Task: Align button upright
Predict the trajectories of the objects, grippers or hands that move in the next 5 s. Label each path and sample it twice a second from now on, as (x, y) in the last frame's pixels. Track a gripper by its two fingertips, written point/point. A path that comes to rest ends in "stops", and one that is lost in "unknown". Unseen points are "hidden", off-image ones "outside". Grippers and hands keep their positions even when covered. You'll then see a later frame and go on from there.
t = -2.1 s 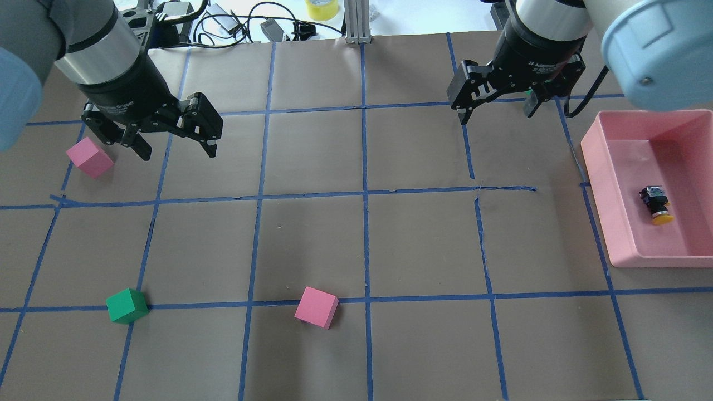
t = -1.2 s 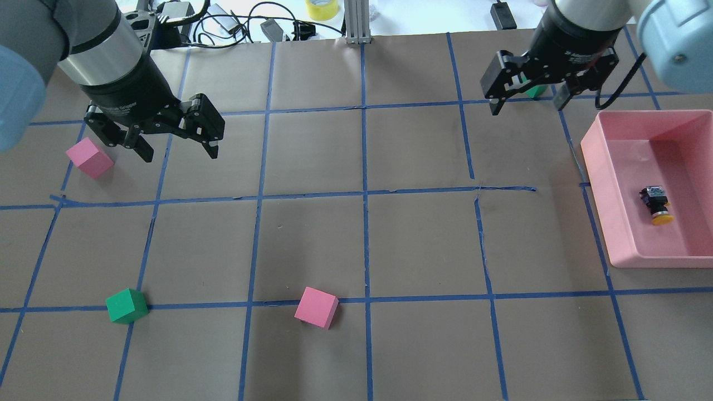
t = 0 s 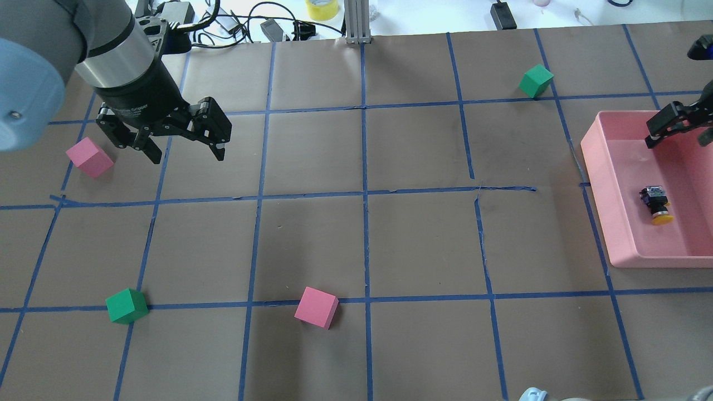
robot's left gripper: (162, 160)/(220, 156) (162, 160)/(220, 156) (162, 158)/(220, 154) (161, 152)/(219, 148) (161, 152)/(219, 149) (160, 153)/(218, 149) (160, 154)/(218, 150) (161, 154)/(219, 150) (163, 155)/(220, 152) (163, 153)/(221, 150) (166, 145)/(222, 142)
robot's right gripper: (652, 143)/(700, 142) (651, 153)/(698, 152) (654, 163)/(700, 163) (651, 167)/(697, 167) (645, 175)/(689, 175) (640, 182)/(682, 183) (639, 185)/(680, 186) (634, 187)/(676, 188) (630, 188)/(671, 191) (632, 193)/(667, 195) (641, 197)/(660, 198)

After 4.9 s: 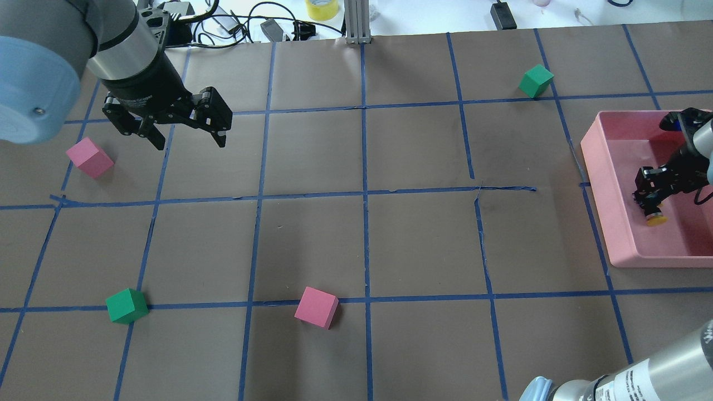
black push button with yellow cap: (652, 207) (666, 200) (677, 169) (641, 142) (539, 140) (456, 154) (404, 168) (379, 179) (355, 191) stops
robot's right gripper: (640, 196)/(658, 197) (652, 192)/(671, 193) (666, 160)/(687, 160) (623, 129)/(644, 127) (525, 126)/(546, 126) (439, 141)/(458, 142) (385, 156)/(402, 158) (353, 172)/(370, 173) (346, 180)/(363, 181) stops

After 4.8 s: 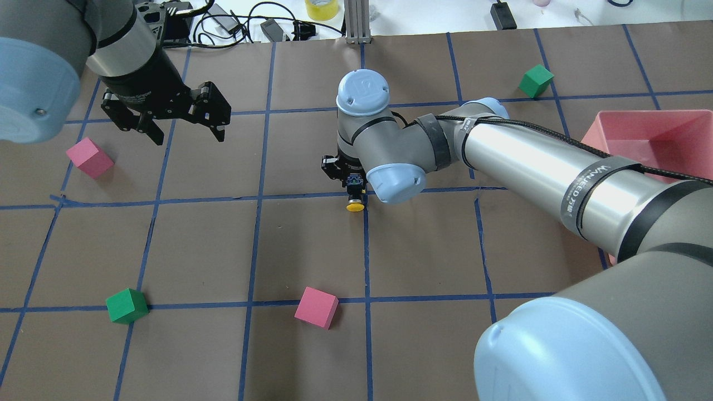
robot's right gripper: (346, 182)/(364, 184) (334, 172)/(373, 175) (372, 153)/(416, 154) (435, 133)/(487, 135) (466, 128)/(524, 127) (472, 126)/(531, 125) (475, 124)/(533, 122) (483, 119)/(541, 117) stops

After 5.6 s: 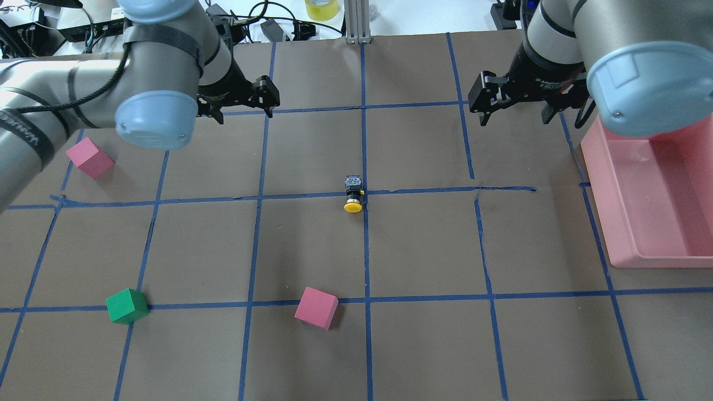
black push button with yellow cap: (353, 194) (353, 194) (353, 194) hidden hidden hidden hidden (340, 155) (358, 161) (365, 173) (368, 181)
robot's left gripper: (223, 120)/(268, 113) (302, 134)/(343, 127) (318, 176)/(359, 172) (328, 192)/(368, 190) (333, 199)/(370, 197) (343, 198)/(364, 197) (345, 178)/(359, 177) (327, 148)/(341, 144) (356, 169)/(364, 157) (363, 178)/(369, 166) (369, 190)/(374, 177)

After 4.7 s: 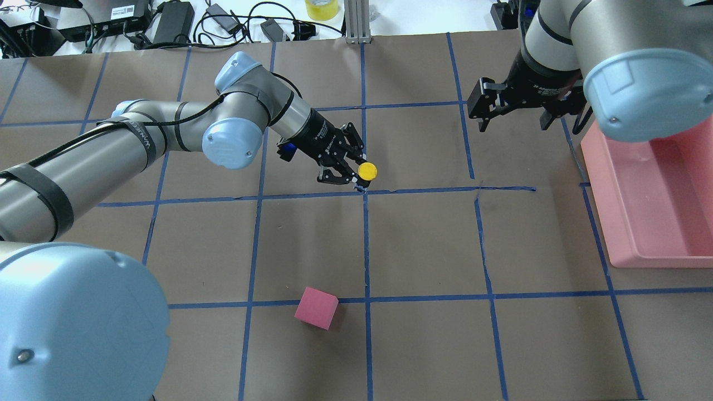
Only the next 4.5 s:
robot's left gripper: (365, 183)/(370, 170) (369, 191)/(374, 179) (365, 191)/(371, 178) (353, 187)/(367, 155) (319, 142)/(344, 103) (249, 124)/(296, 96) (176, 126)/(232, 119) (166, 124)/(222, 119) stops
robot's right gripper: (484, 126)/(540, 125) (484, 126)/(540, 125) (484, 126)/(541, 125) (484, 126)/(540, 125) (484, 126)/(540, 125) (484, 126)/(540, 125) (484, 126)/(540, 125) (484, 126)/(540, 125) (482, 119)/(540, 118) (470, 116)/(529, 113)

